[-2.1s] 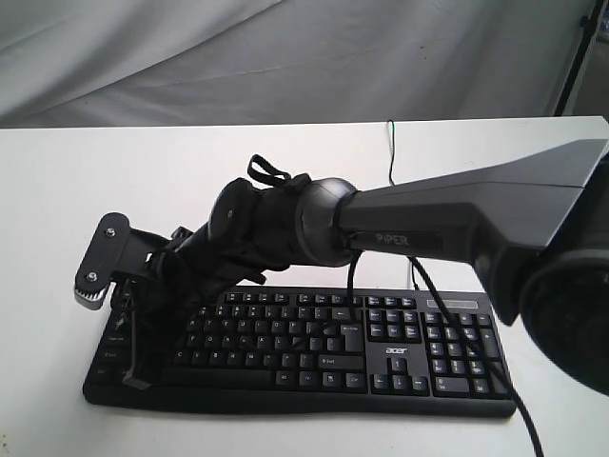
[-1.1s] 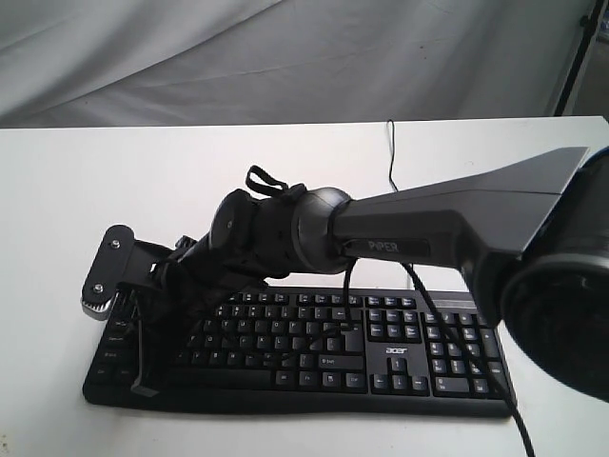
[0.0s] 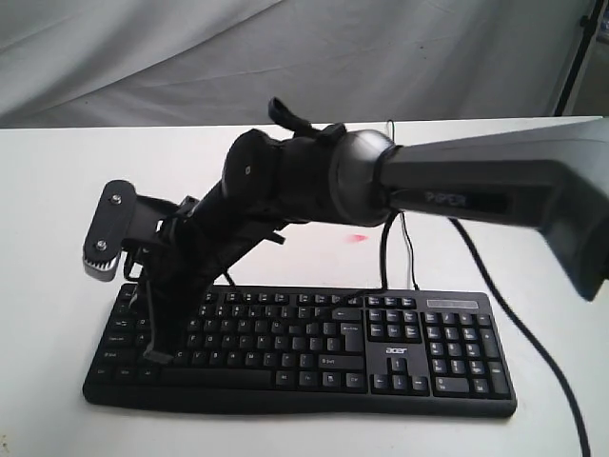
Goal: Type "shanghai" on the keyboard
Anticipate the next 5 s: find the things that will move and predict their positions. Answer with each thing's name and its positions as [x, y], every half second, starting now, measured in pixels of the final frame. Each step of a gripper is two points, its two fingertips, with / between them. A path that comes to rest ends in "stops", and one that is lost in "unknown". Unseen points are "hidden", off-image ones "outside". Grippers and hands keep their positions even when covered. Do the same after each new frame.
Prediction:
robot's right gripper: [138, 306]/[138, 306] [223, 280]/[223, 280] [234, 304]/[234, 304] [250, 317]/[250, 317] [252, 321]/[252, 321] [252, 321]/[252, 321] [252, 321]/[252, 321] [254, 328]/[254, 328] [254, 329]/[254, 329] [252, 322]/[252, 322] [226, 281]/[226, 281]

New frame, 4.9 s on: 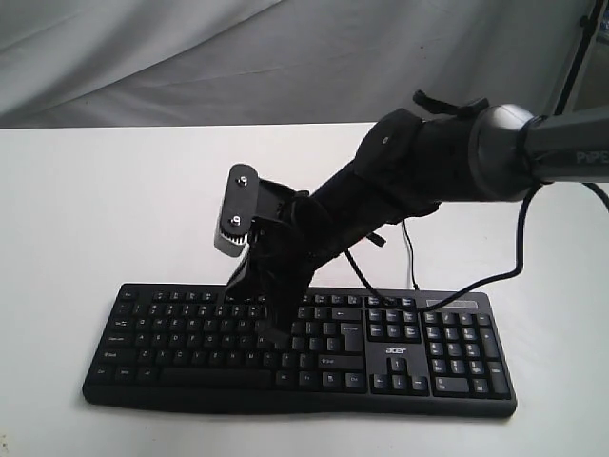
robot's right gripper: [234, 294]/[234, 294] [187, 213]/[187, 213] outside outside outside outside outside outside outside outside outside

